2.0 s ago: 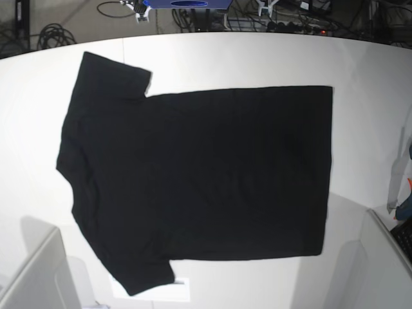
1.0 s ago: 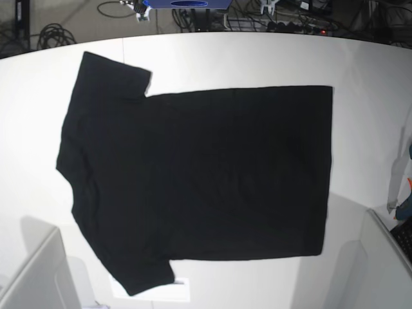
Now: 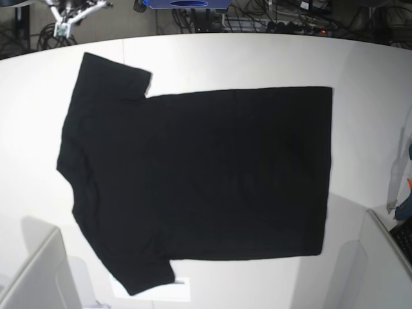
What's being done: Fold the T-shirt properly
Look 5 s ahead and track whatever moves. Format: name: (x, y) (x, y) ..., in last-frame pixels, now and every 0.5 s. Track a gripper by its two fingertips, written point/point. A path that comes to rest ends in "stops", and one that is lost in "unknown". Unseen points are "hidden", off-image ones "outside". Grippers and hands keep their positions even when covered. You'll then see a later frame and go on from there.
black T-shirt: (191, 173) (191, 173) (191, 173) (191, 173) (191, 173) (193, 168) (196, 160) (202, 157) (208, 165) (215, 174) (215, 177)
robot's left gripper: (294, 2)/(293, 2) (377, 49)/(377, 49) (391, 57)/(387, 58) (387, 63)/(362, 73) (356, 85)/(332, 97) (334, 98)/(319, 106) (322, 94)/(321, 95) (335, 73)/(334, 73) (332, 82)/(331, 83) (355, 119)/(354, 119) (354, 140)/(353, 141)
robot's right gripper: (74, 28)/(74, 28) (59, 89)/(48, 81) (72, 90)/(63, 82) (85, 94)/(77, 88) (83, 89)/(82, 89) (83, 89)/(82, 89) (81, 84)/(81, 84) (91, 66)/(90, 66) (92, 100)/(91, 100) (90, 148)/(89, 148) (106, 181)/(106, 181)

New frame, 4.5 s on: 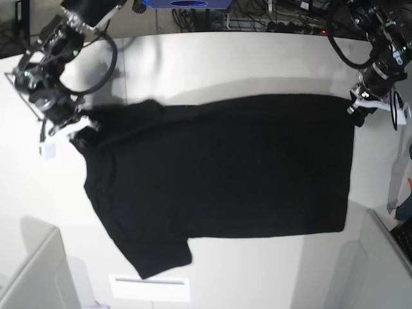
black T-shirt: (215, 174) (215, 177) (215, 181) (215, 184) (215, 184) (214, 184) (214, 184) (214, 164) (214, 144) (214, 128) (213, 119)
robot's left gripper: (355, 119)/(354, 119) (354, 140)/(353, 141) (348, 150)/(348, 151) (345, 161)/(344, 162) (360, 159)/(352, 183) (379, 98)/(365, 117) (366, 120)/(353, 139) (342, 141)/(341, 142) (351, 110)/(350, 111) (352, 78)/(351, 79) (352, 75)/(351, 76)
robot's right gripper: (90, 148)/(89, 148) (106, 181)/(106, 181) (101, 194)/(101, 194) (100, 191)/(99, 191) (96, 201)/(84, 190) (89, 138)/(82, 123) (90, 142)/(86, 127) (84, 137)/(82, 132) (80, 105)/(80, 105) (85, 70)/(85, 70) (78, 66)/(78, 65)

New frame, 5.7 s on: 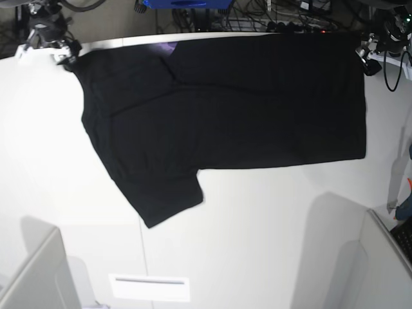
black T-shirt: (217, 111) (217, 111) (217, 111) (217, 111) (217, 111) (217, 111) (217, 111) (213, 104) (210, 92) (213, 84) (215, 81)
robot's left gripper: (390, 59)/(367, 74) (401, 87)/(377, 103) outside/(393, 98) outside/(395, 113) (378, 153)/(352, 166) (364, 156)/(344, 164) (351, 162)/(350, 162) (354, 154)/(353, 154) (361, 132)/(360, 133) (359, 114)/(358, 114) (363, 106)/(362, 106)
robot's right gripper: (65, 74)/(58, 61) (95, 178)/(84, 167) (131, 202)/(116, 197) (128, 198)/(127, 198) (133, 198)/(132, 198) (133, 198)/(132, 198) (130, 207)/(129, 207) (106, 203)/(105, 203) (86, 163)/(86, 163) (84, 114)/(84, 114) (83, 93)/(82, 93)

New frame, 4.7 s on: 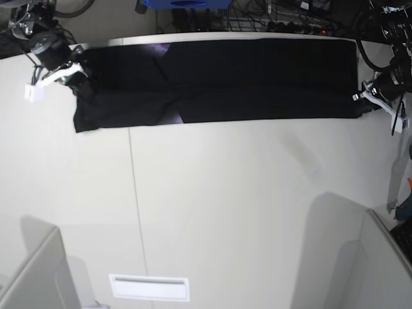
black T-shirt: (214, 82) (216, 80) (216, 80) (216, 80) (213, 105) (212, 122) (212, 122) (212, 123) (205, 123) (197, 123) (188, 123)
robot's left gripper: (358, 111)/(357, 112) (355, 96)/(354, 96) (361, 91)/(350, 92) (345, 96)/(344, 96) (326, 105)/(326, 105) (340, 137)/(339, 137) (371, 130)/(345, 143) (347, 131)/(331, 141) (349, 135)/(347, 136) (281, 135)/(279, 135) (238, 140)/(236, 139)
robot's right gripper: (83, 102)/(83, 102) (84, 85)/(83, 85) (89, 85)/(80, 81) (91, 113)/(91, 113) (92, 119)/(92, 119) (86, 146)/(86, 146) (94, 144)/(94, 144) (94, 141)/(94, 141) (94, 135)/(94, 135) stops

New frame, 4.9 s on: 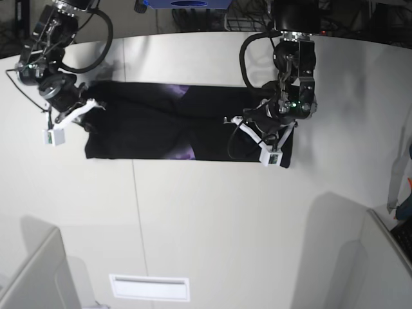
black T-shirt: (189, 123) (184, 123) (178, 123) (173, 122) stops
robot's left gripper: (242, 139)/(240, 139) (225, 140)/(223, 140) (220, 148)/(217, 147) (212, 142)/(209, 141) (204, 145)/(202, 145) (204, 143)/(201, 143) (209, 143)/(196, 143) (183, 142)/(159, 137) (278, 162)/(278, 162) (309, 126)/(309, 126) (272, 141)/(272, 141)
robot's right gripper: (95, 135)/(95, 135) (93, 138)/(93, 138) (94, 137)/(94, 137) (94, 138)/(94, 138) (94, 140)/(94, 140) (94, 140)/(94, 140) (94, 140)/(94, 140) (94, 140)/(94, 140) (78, 138)/(76, 137) (78, 129)/(65, 117) (100, 120)/(94, 117)

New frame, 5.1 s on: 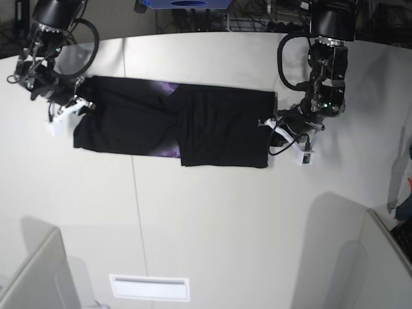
black T-shirt: (174, 122) (167, 132) (196, 131) (205, 132) (210, 131) (215, 129) (218, 127) (220, 127) (220, 127) (213, 125) (217, 113)
robot's left gripper: (271, 141)/(271, 141) (249, 141)/(249, 141) (255, 142)/(254, 142) (258, 139)/(258, 139) (301, 108)/(301, 108) (320, 101)/(319, 101) (338, 102)/(338, 102) (310, 101)/(310, 101) (281, 131)/(253, 128) (248, 134)/(229, 138) (235, 130)/(231, 126)
robot's right gripper: (98, 118)/(97, 117) (104, 146)/(102, 146) (174, 146)/(172, 146) (206, 151)/(204, 150) (221, 144)/(218, 144) (235, 136)/(232, 136) (276, 130)/(255, 136) (182, 156)/(182, 156) (157, 140)/(156, 140) (156, 141)/(156, 140) (129, 138)/(129, 138)

